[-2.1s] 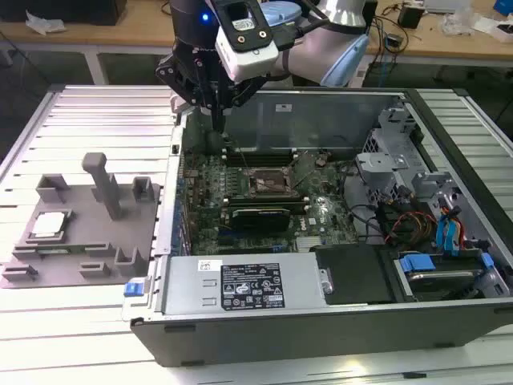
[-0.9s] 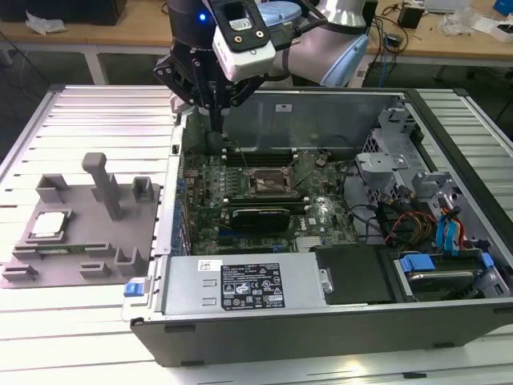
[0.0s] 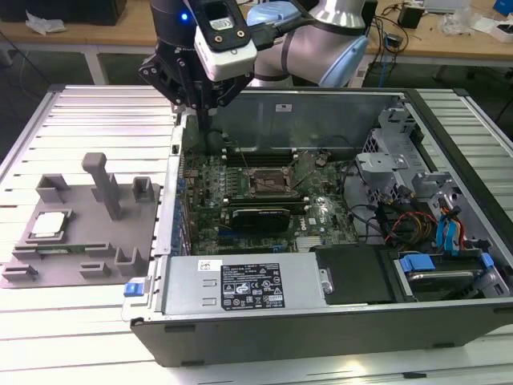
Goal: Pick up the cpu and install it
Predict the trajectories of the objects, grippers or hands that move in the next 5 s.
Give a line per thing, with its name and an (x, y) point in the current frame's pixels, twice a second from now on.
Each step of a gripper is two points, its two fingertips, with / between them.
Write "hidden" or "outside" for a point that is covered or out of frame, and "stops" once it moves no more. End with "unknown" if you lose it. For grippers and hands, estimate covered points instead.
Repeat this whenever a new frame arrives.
gripper: (207, 130)/(206, 130) (199, 130)/(198, 130) (191, 130)/(190, 130) (180, 130)/(179, 130) (169, 130)/(169, 130) (161, 130)/(161, 130) (149, 130)/(149, 130) (142, 130)/(142, 130) (137, 130)/(136, 130) (127, 130)/(127, 130) (112, 130)/(112, 130)

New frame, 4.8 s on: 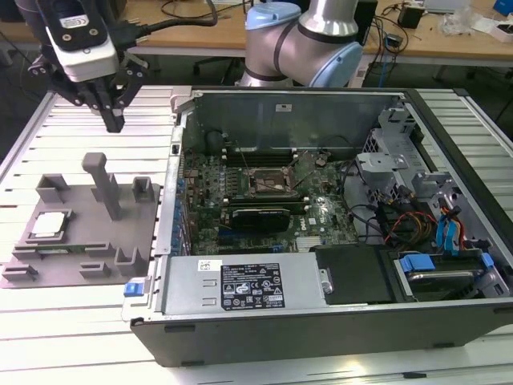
gripper: (116, 130)/(115, 130) (105, 130)/(104, 130) (95, 132)/(95, 132) (84, 135)/(83, 135) (76, 140)/(76, 140) (67, 148)/(67, 148) (58, 156)/(57, 156) (50, 164)/(49, 164) (45, 171)/(45, 171) (42, 178)/(41, 178) (42, 179)/(41, 179)

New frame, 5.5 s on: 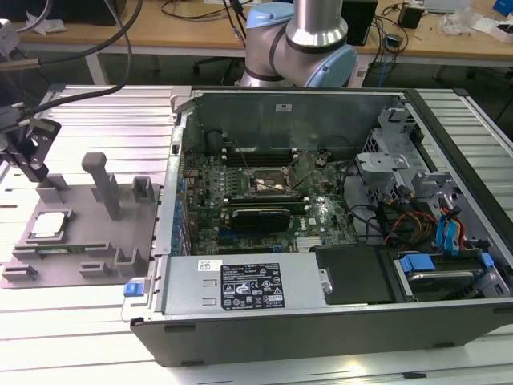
gripper: (42, 179)/(41, 179) (42, 179)/(41, 179) (41, 183)/(41, 183) (42, 188)/(41, 188) (41, 193)/(40, 193) (39, 198)/(38, 198) (38, 203)/(38, 203) (39, 208)/(38, 208) (40, 213)/(40, 213) (42, 217)/(41, 217) (45, 222)/(45, 222)

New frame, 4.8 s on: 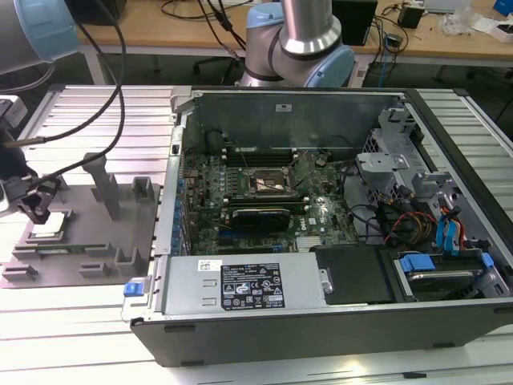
gripper: (43, 220)/(43, 220) (47, 224)/(46, 224) (47, 224)/(46, 224) (55, 224)/(38, 224) (61, 224)/(30, 223) (63, 226)/(29, 225) (65, 227)/(31, 226) stops

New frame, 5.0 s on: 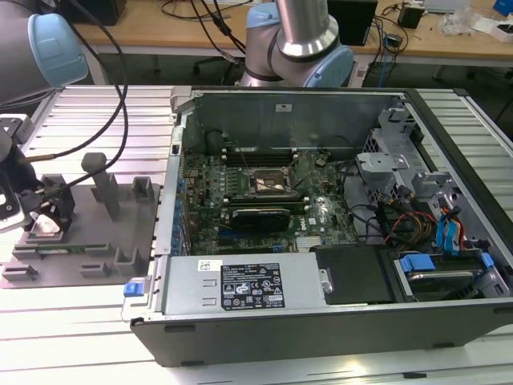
square silver CPU: (48, 224) (48, 224) (48, 224) (47, 224) (46, 222) (44, 220) (40, 216) (36, 212) (33, 207) (30, 203) (27, 199)
gripper: (66, 228)/(33, 228) (66, 227)/(33, 228) (66, 228)/(34, 228) (64, 228)/(37, 228) (63, 226)/(36, 226) (61, 224)/(34, 224) (58, 220)/(30, 220) (55, 216)/(27, 216) (56, 215)/(28, 215) (52, 208)/(24, 208) (49, 202)/(20, 202)

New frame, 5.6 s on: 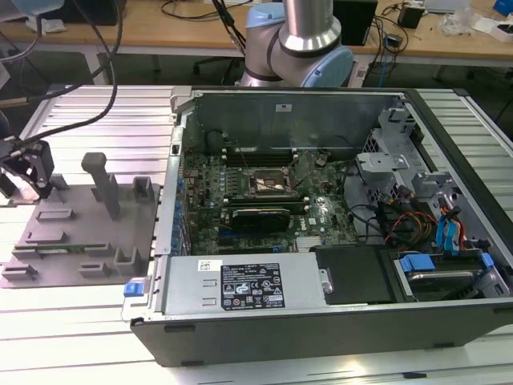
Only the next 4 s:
square silver CPU: (24, 193) (20, 186) (16, 179) (11, 171) (6, 162) (4, 158) (2, 154) (1, 150) (0, 145)
gripper: (46, 195)/(16, 195) (42, 188)/(12, 188) (38, 181)/(8, 182) (34, 173)/(2, 173) (28, 165)/outside (26, 161)/outside (23, 156)/outside (21, 153)/outside (20, 149)/outside

